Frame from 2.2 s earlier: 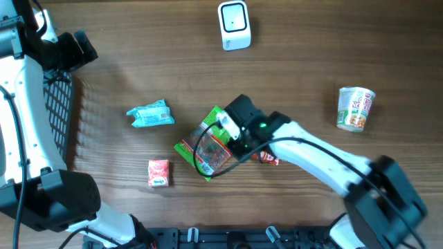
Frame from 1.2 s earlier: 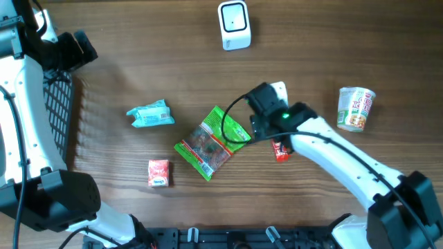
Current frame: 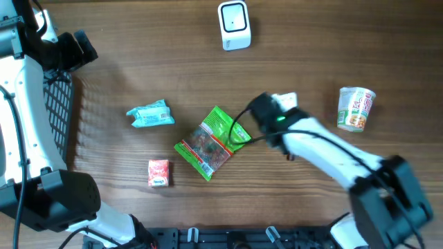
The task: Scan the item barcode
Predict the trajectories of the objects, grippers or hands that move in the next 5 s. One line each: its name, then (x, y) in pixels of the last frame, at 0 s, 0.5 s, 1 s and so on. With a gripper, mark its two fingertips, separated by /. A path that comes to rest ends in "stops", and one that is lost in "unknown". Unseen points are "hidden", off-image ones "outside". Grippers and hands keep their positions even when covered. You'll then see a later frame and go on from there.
green snack bag: (213, 142) (213, 142) (213, 142) (213, 142) (213, 142) (219, 154) (225, 148) (230, 143) (221, 141) stops
right gripper: (278, 140)/(287, 135) (272, 153)/(276, 142) (281, 132)/(282, 123) (262, 138)/(260, 124) (207, 150)/(195, 133) (217, 158)/(205, 140) (216, 150)/(210, 130) (215, 143)/(215, 120) (202, 150)/(201, 127) (206, 142)/(204, 121) (214, 137)/(212, 120)

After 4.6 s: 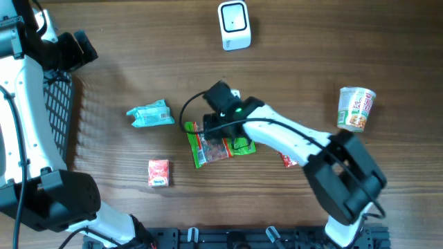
green snack bag: (219, 143) (221, 140) (223, 138) (220, 139) (217, 140) (215, 140) hidden hidden hidden (230, 1) (246, 3)
right gripper: (207, 140)/(206, 119) (216, 136)/(214, 120) (224, 133)/(221, 122) (219, 137)/(216, 125) (214, 140)/(211, 129) (212, 125)/(210, 114) (216, 80)/(217, 71) (220, 36)/(223, 29) (233, 4)/(238, 1) (223, 6)/(230, 3) (240, 12)/(246, 8)

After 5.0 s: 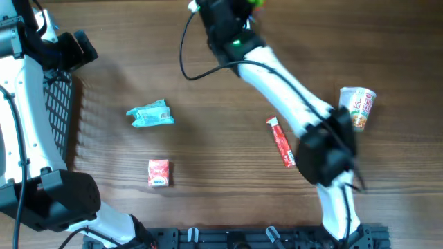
green snack bag: (246, 3) (323, 109) stops
red stick sachet: (282, 141) (282, 141) (282, 141) (262, 137) (261, 133) (263, 126) (264, 124) (266, 125) (270, 122) (269, 110) (266, 96)
instant noodle cup: (355, 109) (357, 110) (365, 111) stops
right gripper: (240, 12)/(246, 8) (311, 103)/(310, 94) (293, 112)/(289, 87) (253, 151)/(254, 131) (238, 145)/(237, 130) (262, 118)/(261, 100) (276, 126)/(273, 115) (282, 135)/(277, 129) (285, 136)/(280, 129) (282, 129)/(278, 122) (279, 120)/(275, 112)

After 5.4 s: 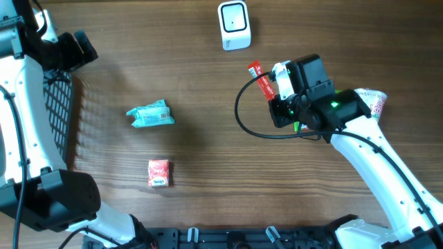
red stick sachet: (264, 85) (257, 49) (248, 10) (271, 36) (295, 68) (318, 110) (320, 115) stops
right gripper: (276, 113)/(273, 105) (265, 70)/(266, 63) (253, 22)/(259, 19) (270, 45)/(276, 41) (290, 73)/(295, 68) (311, 117)/(319, 114) (272, 99)/(272, 83) (222, 120)/(215, 101) (174, 168)/(160, 151) (165, 188)/(149, 174) (185, 167)/(173, 153)

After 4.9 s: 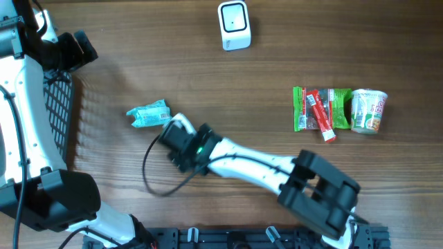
right gripper: (183, 170)/(171, 157) (198, 149)/(186, 130) (201, 150)/(186, 130) (190, 156)/(174, 141) (191, 155)/(176, 140) (210, 121)/(204, 113) (206, 131)/(200, 124) (200, 136)/(194, 129) (195, 139)/(189, 132) (204, 136)/(196, 120) (197, 139)/(189, 121)

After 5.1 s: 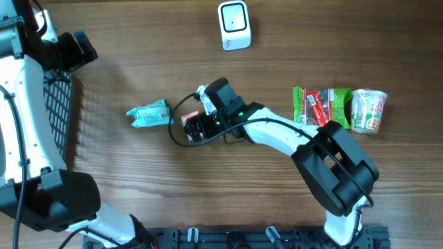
small pink tissue pack: (192, 126) (189, 129) (188, 131) (190, 131) (203, 120) (234, 114) (235, 118) (234, 119) (233, 122) hidden hidden
right gripper: (195, 140)/(186, 122) (200, 140)/(193, 121) (202, 143)/(195, 123) (202, 144)/(194, 125) (211, 137)/(203, 120) (232, 120)/(243, 115) (234, 114)/(247, 121) (214, 106)/(218, 111) (168, 113)/(155, 95) (167, 129)/(157, 112) (154, 118)/(141, 102)

